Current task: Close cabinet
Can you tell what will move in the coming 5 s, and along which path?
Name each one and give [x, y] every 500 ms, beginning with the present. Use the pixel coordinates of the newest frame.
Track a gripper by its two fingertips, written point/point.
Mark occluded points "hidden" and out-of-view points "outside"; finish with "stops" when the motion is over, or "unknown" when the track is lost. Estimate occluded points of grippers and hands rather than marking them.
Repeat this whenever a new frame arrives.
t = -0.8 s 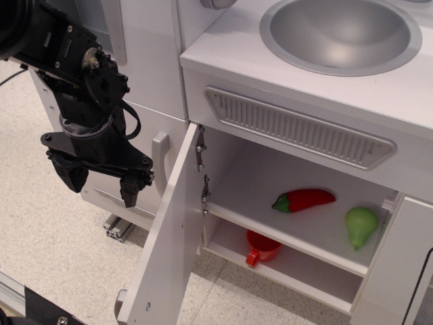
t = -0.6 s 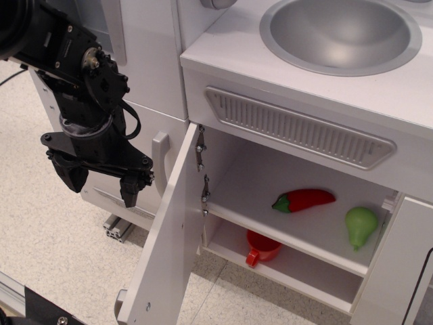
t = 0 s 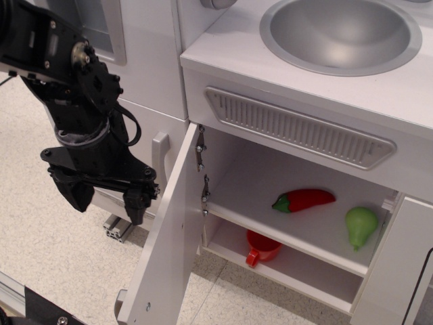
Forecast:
white cabinet door: [169, 257] [175, 259] [204, 265] [239, 252] [249, 246] [249, 246] [249, 246] [258, 243] [278, 220] [288, 207] [288, 205]
black robot gripper: [82, 211]/[137, 224] [132, 247]/[188, 259] [189, 274]/[247, 282] [236, 256]/[298, 256] [239, 229]/[304, 230] [174, 268]/[236, 280] [149, 294]/[206, 311] [197, 277]/[252, 287] [248, 250]/[302, 253] [268, 242]/[321, 243] [267, 246]/[320, 247]

